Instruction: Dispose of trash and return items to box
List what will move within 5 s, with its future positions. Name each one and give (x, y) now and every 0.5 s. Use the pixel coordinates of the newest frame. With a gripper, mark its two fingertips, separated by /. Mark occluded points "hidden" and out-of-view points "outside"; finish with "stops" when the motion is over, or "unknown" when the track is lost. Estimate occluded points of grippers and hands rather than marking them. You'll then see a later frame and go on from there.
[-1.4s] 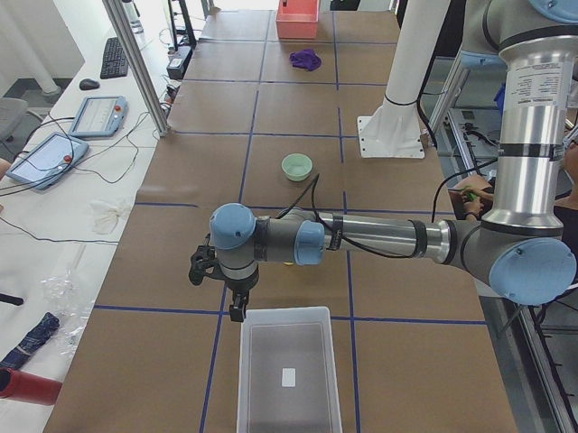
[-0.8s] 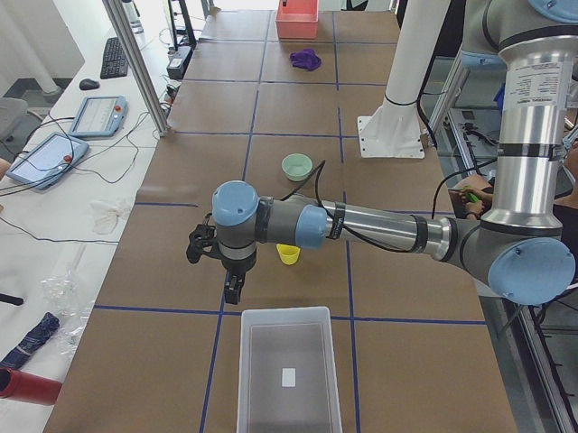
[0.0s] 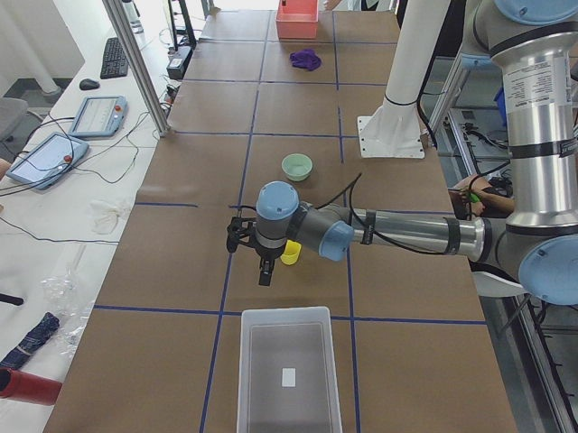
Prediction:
yellow cup: (288, 252) (288, 252) (288, 252) (288, 252) (288, 252) (288, 252) (289, 245) (291, 236) (291, 229) (279, 239) (267, 248)
robot's left gripper: (263, 280)/(268, 252) (289, 267)/(289, 240) (290, 269)/(290, 243) (290, 269)/(290, 244) (290, 270)/(290, 246) (288, 269)/(289, 248) (286, 261)/(286, 257) (290, 243)/(290, 243) (291, 236)/(291, 235) (282, 231)/(282, 230) (266, 242)/(266, 241)
robot's right gripper: (285, 7)/(287, 1) (285, 7)/(287, 1) (285, 7)/(287, 1) (285, 7)/(287, 1) (285, 7)/(287, 1) (285, 7)/(286, 1) (285, 7)/(286, 1) (284, 6)/outside (287, 13)/(288, 8) (292, 28)/(291, 23) (298, 45)/(296, 39)

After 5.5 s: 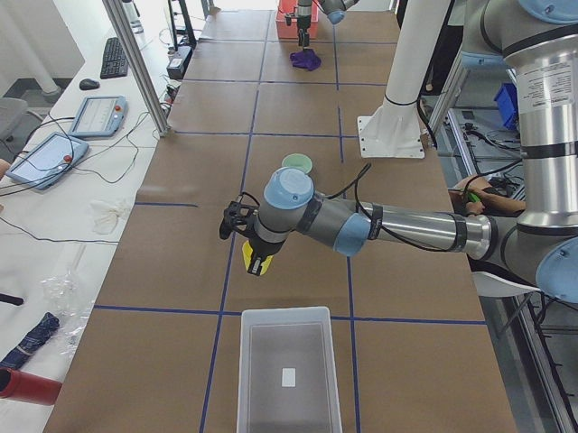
yellow cup: (256, 257) (251, 290) (254, 316) (264, 337) (273, 341) (282, 344) stops
purple cloth: (305, 60) (305, 60) (305, 56) (303, 51) (297, 34) (291, 17) (287, 7) (285, 3) (292, 1) (296, 3) (296, 9)
robot's left gripper: (254, 267)/(254, 266) (245, 301)/(245, 300) (247, 328)/(248, 327) (261, 347)/(262, 346) (273, 350)/(273, 349) (281, 350)/(281, 348) (267, 344)/(276, 320) (249, 286)/(259, 256) (259, 236)/(264, 209) (279, 211)/(280, 187) (286, 200)/(286, 176)
robot's right gripper: (305, 54)/(301, 48) (309, 59)/(305, 53) (309, 57)/(308, 56) (307, 43)/(306, 43) (300, 22)/(300, 22) (295, 7)/(295, 7) outside outside outside outside outside

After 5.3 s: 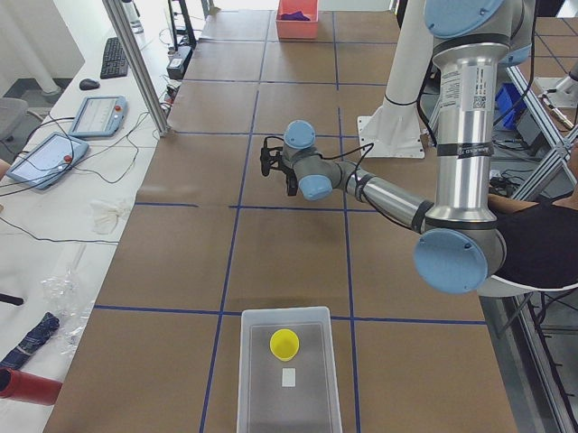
light green bowl: hidden hidden hidden (296, 167) (296, 166) (296, 166) (294, 162) (281, 160) (268, 165) (259, 178) (245, 199)
robot's left gripper: (290, 193)/(289, 169) (299, 184)/(297, 162) (299, 179)/(296, 160) (301, 183)/(298, 165) (300, 184)/(298, 173) (299, 184)/(298, 179) (297, 175)/(297, 174) (282, 170)/(282, 169) (270, 180)/(270, 179) (257, 194)/(258, 193) (242, 207)/(242, 206)
robot's right gripper: outside (291, 3)/outside (287, 9)/(288, 3) (285, 10)/(287, 5) (285, 10)/(287, 5) (286, 11)/(287, 5) (286, 11)/(287, 5) (288, 11)/(289, 6) (289, 12)/(290, 6) (286, 9)/(287, 4) (284, 7)/(284, 2)

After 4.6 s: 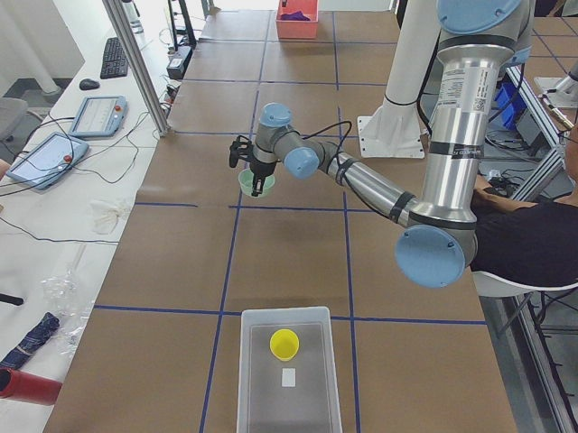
light green bowl: (256, 182) (241, 205) (243, 249) (255, 303) (266, 358) (278, 394) (282, 410) stops
robot's left gripper: (254, 196)/(254, 196) (237, 214)/(237, 214) (227, 260)/(227, 259) (227, 336)/(227, 335) (249, 379)/(250, 378) (266, 403)/(268, 401) (262, 419)/(275, 396) (238, 393)/(255, 359) (239, 332)/(249, 299) (244, 316)/(252, 284) (244, 317)/(252, 285)

